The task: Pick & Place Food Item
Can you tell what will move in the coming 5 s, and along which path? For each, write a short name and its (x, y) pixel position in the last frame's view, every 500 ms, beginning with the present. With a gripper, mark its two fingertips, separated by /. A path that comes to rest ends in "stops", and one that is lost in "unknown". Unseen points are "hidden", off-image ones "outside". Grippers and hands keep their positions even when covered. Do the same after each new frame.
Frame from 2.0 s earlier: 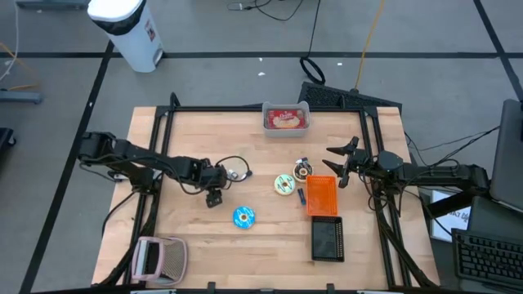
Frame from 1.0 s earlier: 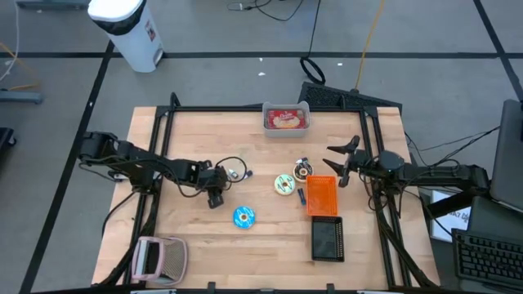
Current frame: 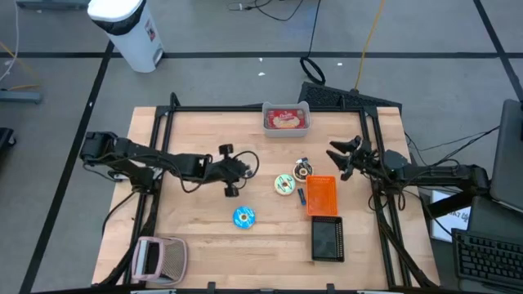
small silver bottle with white tip: hidden hidden (277, 158) (278, 159) (279, 159) (282, 163) (289, 172) (314, 190) (322, 198) stops
robot's left gripper: (245, 165)/(246, 169) (264, 155)/(265, 159) (277, 156)/(277, 159) (276, 154)/(276, 157) (278, 157)/(278, 160) (278, 157)/(278, 163) (267, 157)/(270, 172) (260, 156)/(264, 167) (260, 156)/(264, 165) (261, 157)/(265, 166) (246, 156)/(249, 166)
robot's right gripper: (327, 152)/(330, 144) (319, 155)/(321, 150) (289, 163)/(292, 155) (273, 163)/(277, 153) (274, 160)/(277, 153) (275, 158)/(275, 156) (282, 167)/(282, 165) (316, 191)/(316, 189) (323, 195)/(323, 193) (322, 198)/(322, 191) (315, 194)/(314, 185)

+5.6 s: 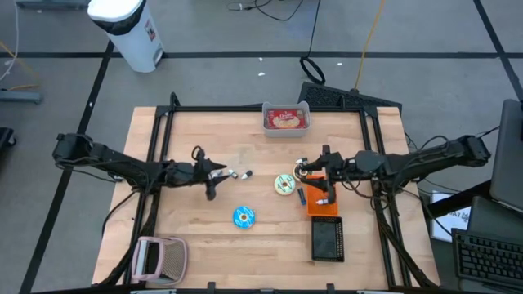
small silver bottle with white tip: (217, 173) (217, 173) (217, 173) (216, 173) (218, 173) (231, 168) (257, 164) (273, 174) (278, 180) stops
robot's left gripper: (227, 167)/(230, 176) (215, 167)/(219, 175) (214, 171)/(218, 178) (212, 171)/(217, 178) (215, 174)/(216, 177) (235, 164)/(236, 167) (264, 165)/(265, 169) (277, 175)/(278, 179) (278, 179)/(279, 183) stops
robot's right gripper: (301, 177)/(301, 167) (292, 165)/(293, 155) (289, 162)/(291, 152) (290, 163)/(292, 154) (292, 164)/(293, 155) (291, 162)/(293, 154) (280, 173)/(281, 164) (274, 181)/(274, 172) (274, 182)/(275, 175) stops

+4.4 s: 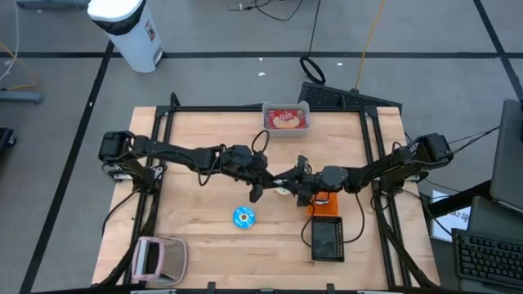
small silver bottle with white tip: (277, 182) (277, 182) (277, 182) (277, 182) (276, 181) (290, 176) (316, 186) (320, 191) stops
robot's left gripper: (278, 181)/(278, 184) (278, 181)/(278, 184) (278, 180)/(278, 183) (277, 181)/(278, 184) (279, 172)/(280, 180) (266, 156)/(268, 168) (254, 164)/(256, 172) (251, 168)/(253, 174) (250, 169)/(251, 175) (233, 170)/(234, 176) (232, 170)/(230, 177)
robot's right gripper: (274, 181)/(275, 176) (275, 180)/(275, 177) (275, 184)/(275, 179) (275, 183)/(275, 180) (275, 182)/(275, 179) (284, 176)/(284, 173) (321, 187)/(321, 184) (318, 192)/(318, 188) (315, 194)/(315, 186) stops

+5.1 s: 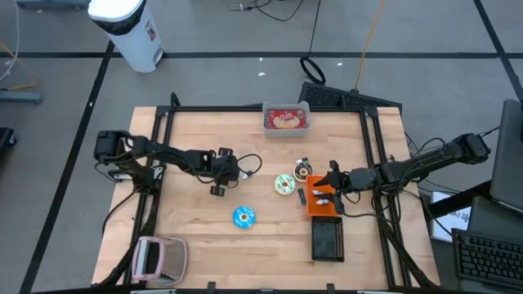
small silver bottle with white tip: hidden hidden hidden hidden (278, 164) (279, 164) (281, 164) (279, 164) (284, 167) (312, 182) (322, 196)
robot's left gripper: (232, 171)/(231, 177) (233, 173)/(232, 178) (250, 160)/(250, 163) (268, 159)/(268, 162) (281, 160)/(280, 163) (282, 162)/(282, 165) (282, 162)/(282, 165) (281, 160)/(281, 165) (272, 154)/(276, 171) (251, 146)/(258, 159) (247, 145)/(254, 156)
robot's right gripper: (313, 193)/(312, 185) (313, 193)/(312, 184) (308, 180)/(309, 171) (295, 169)/(298, 160) (280, 170)/(284, 157) (280, 164)/(283, 155) (281, 163)/(282, 160) (281, 164)/(281, 162) (286, 165)/(286, 163) (314, 182)/(314, 179) (322, 196)/(322, 194)

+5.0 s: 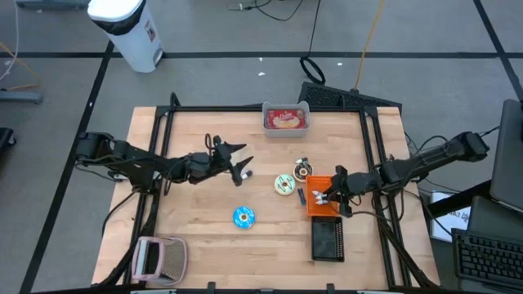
small dark bottle with white tip: (247, 175) (247, 175) (247, 175) (247, 175) (247, 175) (247, 175) (256, 172) (275, 170) stops
robot's left gripper: (247, 145)/(254, 156) (248, 147)/(254, 158) (246, 159)/(251, 169) (241, 169)/(247, 179) (243, 170)/(249, 179) (243, 171)/(248, 179) (254, 172)/(255, 175) (276, 166)/(276, 170) (279, 169)/(279, 173) stops
robot's right gripper: (322, 196)/(322, 194) (320, 199)/(319, 194) (313, 197)/(311, 188) (311, 171)/(313, 161) (310, 170)/(312, 161) (310, 170)/(312, 161) (310, 169)/(311, 160) (301, 170)/(303, 163) (288, 174)/(289, 164) (274, 177)/(275, 167) (274, 176)/(275, 168)

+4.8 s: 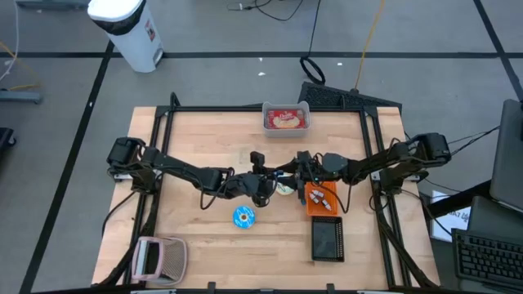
small dark bottle with white tip: (278, 172) (277, 173) (278, 173) (277, 179) (297, 188) (328, 216) (324, 207) (322, 197) (321, 193) stops
robot's left gripper: (278, 170)/(278, 174) (278, 170)/(278, 174) (277, 169)/(278, 174) (269, 169)/(271, 183) (242, 154)/(247, 168) (233, 150)/(239, 163) stops
robot's right gripper: (274, 176)/(275, 167) (274, 174)/(275, 169) (274, 172)/(275, 170) (276, 178)/(276, 175) (296, 184)/(295, 181) (334, 220)/(331, 218) (324, 209)/(323, 207) (321, 196)/(321, 192) (315, 196)/(314, 190) (308, 159)/(310, 152) (304, 157)/(304, 148)

